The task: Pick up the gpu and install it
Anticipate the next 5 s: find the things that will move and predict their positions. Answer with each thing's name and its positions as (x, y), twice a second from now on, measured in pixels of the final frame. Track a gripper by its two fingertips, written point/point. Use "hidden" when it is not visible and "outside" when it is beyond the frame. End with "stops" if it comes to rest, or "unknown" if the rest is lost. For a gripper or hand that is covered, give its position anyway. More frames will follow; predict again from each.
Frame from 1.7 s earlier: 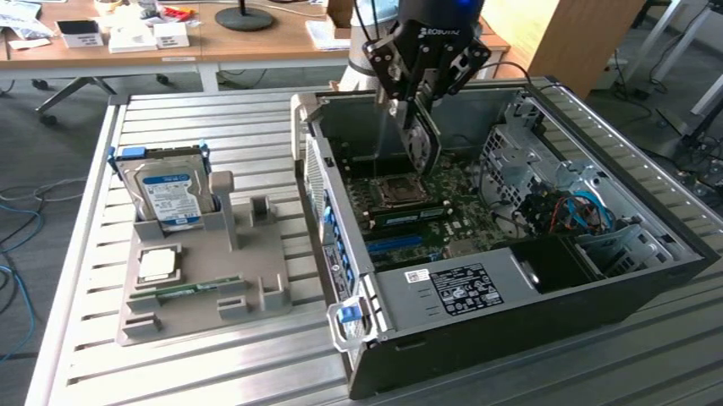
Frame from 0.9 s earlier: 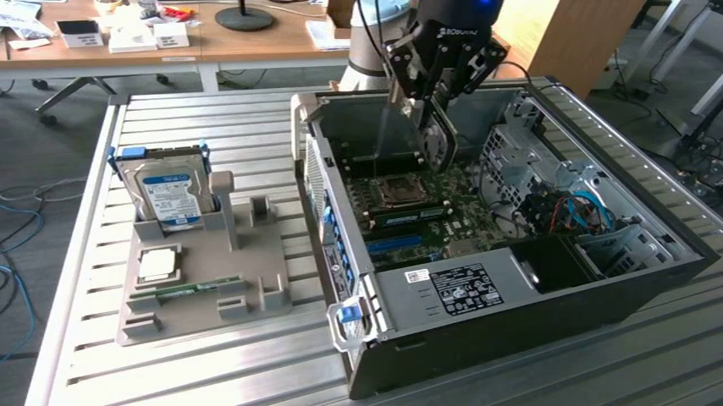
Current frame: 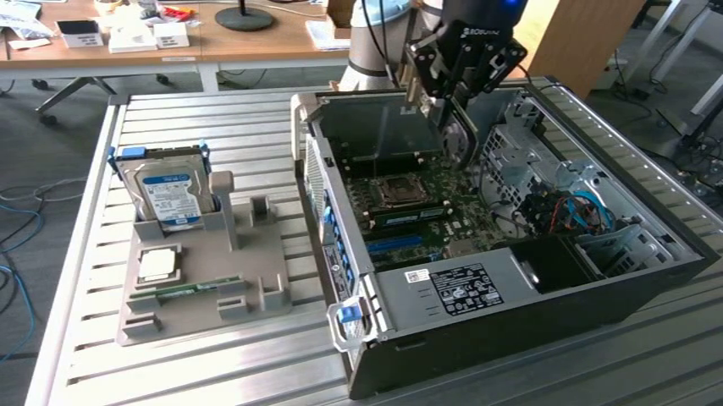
graphics card with black fan: (448, 123) (459, 122) (470, 120) (482, 118) (489, 118) (494, 117) (496, 117) (501, 117) (507, 115) (514, 114) (521, 113)
gripper: (452, 119)/(439, 120) (464, 118)/(451, 119) (477, 117)/(465, 118) (489, 116)/(477, 117) (498, 115)/(486, 116) (500, 115)/(488, 116) (501, 114)/(489, 116) (507, 114)/(495, 115) (514, 113)/(502, 114) (522, 113)/(510, 113) (528, 112)/(517, 113)

